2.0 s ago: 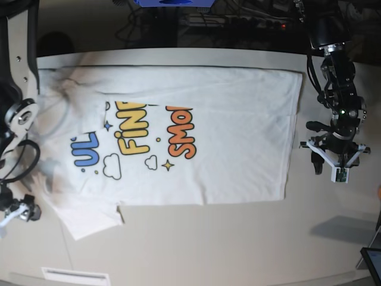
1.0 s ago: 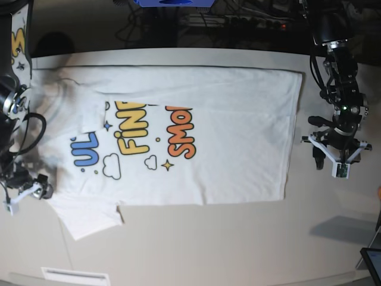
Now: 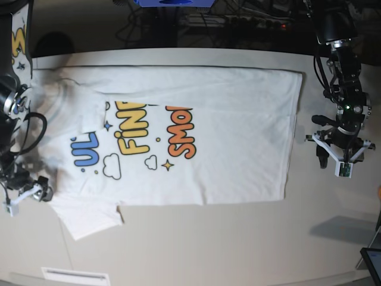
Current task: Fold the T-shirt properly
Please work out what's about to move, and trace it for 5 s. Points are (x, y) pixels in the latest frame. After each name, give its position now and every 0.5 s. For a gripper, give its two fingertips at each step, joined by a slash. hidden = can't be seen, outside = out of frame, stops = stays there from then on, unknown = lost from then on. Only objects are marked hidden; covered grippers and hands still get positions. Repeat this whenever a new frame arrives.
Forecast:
robot's left gripper: (338, 164)/(321, 162) (341, 165)/(324, 163) (341, 165)/(324, 163) (341, 162)/(324, 159) (341, 163)/(324, 160) (339, 159)/(323, 157) (340, 176)/(320, 186) (302, 187)/(282, 195) (292, 192)/(272, 200) (273, 195)/(255, 202) (268, 190)/(267, 190)
robot's right gripper: (49, 199)/(34, 192) (55, 197)/(40, 190) (40, 195)/(25, 188) (50, 193)/(35, 186) (54, 194)/(39, 187) (57, 191)/(54, 190) stops

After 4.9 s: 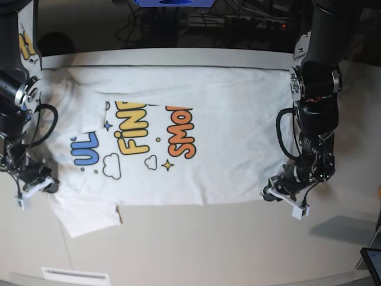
white printed T-shirt: (162, 138) (163, 137) (161, 138) (159, 138) (158, 131) (158, 125) (157, 120) (157, 116) (157, 114) (157, 112) (157, 111)
robot's left gripper: (265, 192)/(263, 193) (275, 183)/(274, 183) (277, 194)/(276, 194) (275, 186)/(274, 186) (284, 176)/(283, 176) (282, 162)/(281, 161) (279, 147)/(278, 146) (278, 133)/(276, 133) (277, 124)/(276, 124) (278, 118)/(277, 118) (286, 124)/(268, 116)
robot's right gripper: (55, 189)/(54, 188) (57, 193)/(56, 193) (52, 201)/(51, 201) (43, 200)/(42, 200) (37, 195)/(36, 195) (33, 181)/(32, 181) (36, 170)/(35, 170) (41, 156)/(40, 156) (41, 153)/(40, 153) (42, 150)/(41, 150) (40, 151)/(34, 152)

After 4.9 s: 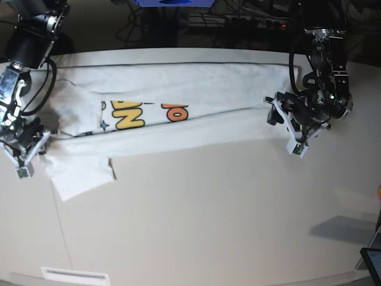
robot's left gripper: (284, 122)/(268, 115) (316, 134)/(296, 128) (346, 132)/(326, 131) (345, 131)/(325, 130) (344, 127)/(325, 126) stops
robot's right gripper: (44, 151)/(37, 151) (31, 166)/(16, 166) (60, 196)/(44, 199) (65, 194)/(47, 196) (72, 191)/(54, 194) (78, 193)/(63, 195) (70, 191)/(69, 191) (61, 180)/(60, 180) (51, 155)/(50, 155) (45, 135)/(44, 136) (47, 111)/(46, 111)

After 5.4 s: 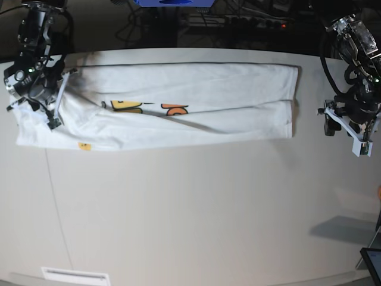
white printed T-shirt: (157, 105) (157, 105) (157, 105) (157, 105) (157, 105) (157, 105) (158, 109) (160, 115) (162, 120) (161, 118) (158, 115)
robot's left gripper: (343, 129)/(324, 127) (343, 129)/(324, 127) (314, 140)/(295, 135) (265, 142)/(246, 133) (281, 116)/(279, 116) (252, 104)/(252, 104) (235, 89)/(235, 89) (242, 103)/(242, 103) (253, 117)/(253, 117) (268, 116)/(268, 116) (274, 117)/(273, 116)
robot's right gripper: (50, 99)/(49, 99) (50, 90)/(48, 90) (56, 95)/(40, 101) (21, 107)/(7, 110) (23, 118)/(9, 121) (34, 119)/(34, 119) (47, 109)/(46, 109) (49, 113)/(49, 113) (54, 105)/(54, 105) (53, 101)/(52, 101) (47, 98)/(47, 98)

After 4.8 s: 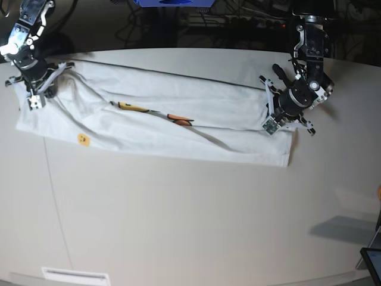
robot's left gripper: (270, 117)/(270, 117) (269, 124)/(269, 124) (247, 156)/(243, 153) (233, 158)/(219, 144) (248, 156)/(242, 139) (233, 159)/(227, 142) (226, 158)/(223, 140) (219, 148)/(218, 142) (223, 151)/(222, 137) (222, 151)/(221, 138) (226, 146)/(226, 143)
robot's right gripper: (50, 96)/(49, 96) (42, 105)/(42, 105) (43, 106)/(39, 106) stops

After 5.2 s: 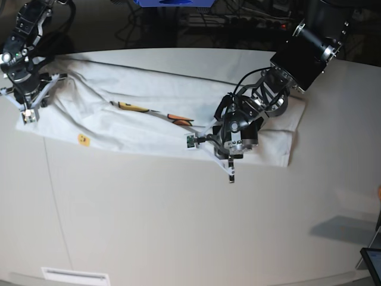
white printed T-shirt: (158, 115) (158, 116) (159, 115) (160, 113) (161, 111) (161, 110) (161, 110) (161, 110) (162, 113) (163, 117) (165, 126)
robot's left gripper: (226, 146)/(226, 144) (223, 146)/(223, 145) (236, 125)/(236, 125) (238, 100)/(238, 99) (239, 104)/(238, 99) (230, 117)/(225, 99) (217, 116)/(212, 102) (214, 115)/(214, 115) (236, 122)/(236, 122) (249, 121)/(249, 121) (255, 138)/(255, 138)
robot's right gripper: (43, 105)/(38, 106) (43, 105)/(38, 105) (44, 104)/(39, 105) (44, 103)/(39, 104) (44, 103)/(39, 104) (44, 104)/(39, 105) (43, 107)/(38, 108) (41, 112)/(36, 113) (43, 109)/(43, 109) (47, 109)/(47, 109) (57, 123)/(57, 123)

